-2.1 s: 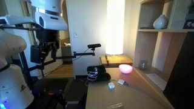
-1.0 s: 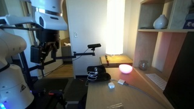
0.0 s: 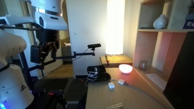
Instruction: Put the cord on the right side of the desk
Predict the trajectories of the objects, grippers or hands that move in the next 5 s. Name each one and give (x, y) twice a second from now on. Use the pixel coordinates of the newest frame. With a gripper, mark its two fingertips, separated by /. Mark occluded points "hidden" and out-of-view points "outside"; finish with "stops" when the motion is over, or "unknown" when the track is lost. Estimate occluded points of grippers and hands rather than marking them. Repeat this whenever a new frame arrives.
gripper: (42, 69)/(54, 59) (42, 69)/(54, 59) (42, 69)/(54, 59) (42, 69)/(54, 59) (42, 69)/(54, 59) (42, 69)/(54, 59) (42, 69)/(54, 59) (42, 69)/(54, 59) (42, 69)/(54, 59) (43, 69)/(54, 59) (55, 63)/(61, 56)

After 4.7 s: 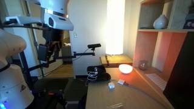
gripper: (47, 67)/(56, 58) (60, 62)/(64, 55) (66, 60)/(67, 53) (69, 58)/(68, 52) (69, 59)/(68, 52) (73, 59)/(71, 53) (90, 59)/(84, 55) (89, 67)/(83, 62) (91, 66)/(84, 62) (95, 65)/(88, 62) (96, 66)/(88, 62)

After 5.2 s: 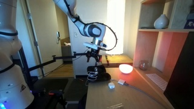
white cord: (92, 76) (92, 76) (92, 76) (92, 76) (91, 76) (93, 74) (95, 72) (97, 70) (95, 68) (93, 71) (92, 77)
gripper: (96, 66)/(88, 62) (95, 69)/(87, 65) (93, 72)/(86, 68) (93, 74)/(86, 70) (91, 74)/(87, 72) (90, 72)/(90, 72) (92, 69)/(92, 69) (94, 64)/(94, 64) (92, 60)/(92, 60) (90, 63)/(90, 63) (90, 70)/(89, 69)

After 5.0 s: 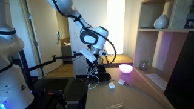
white cord: (92, 77) (93, 76) (95, 77) (95, 77) (95, 78) (102, 79) (109, 82) (116, 83) (121, 84) (126, 85) (126, 85)
gripper: (90, 70)/(89, 69) (90, 69)/(90, 69) (92, 70)/(92, 70) (92, 71)/(92, 70) (92, 71)/(92, 70) (97, 72)/(97, 71) (106, 73)/(106, 73) (111, 75)/(111, 75) (117, 81)/(117, 81) (121, 75)/(121, 74) (120, 76)/(120, 76)

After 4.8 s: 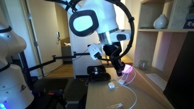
gripper: (120, 76)/(120, 75) (120, 76)/(120, 76) (120, 76)/(120, 76) (125, 76)/(125, 75) (131, 66)/(131, 66) (118, 79)/(118, 78) (122, 73)/(122, 73) stops

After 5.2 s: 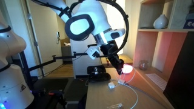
white cord: (127, 85) (124, 103) (123, 104) stops
gripper: (121, 74)/(121, 74) (123, 76)/(119, 73) (123, 81)/(115, 74) (122, 83)/(114, 76) (122, 83)/(114, 76) (122, 83)/(114, 76) (124, 89)/(115, 80) (125, 98)/(114, 89) (124, 98)/(111, 92) (133, 93)/(117, 91) (132, 93)/(117, 92)

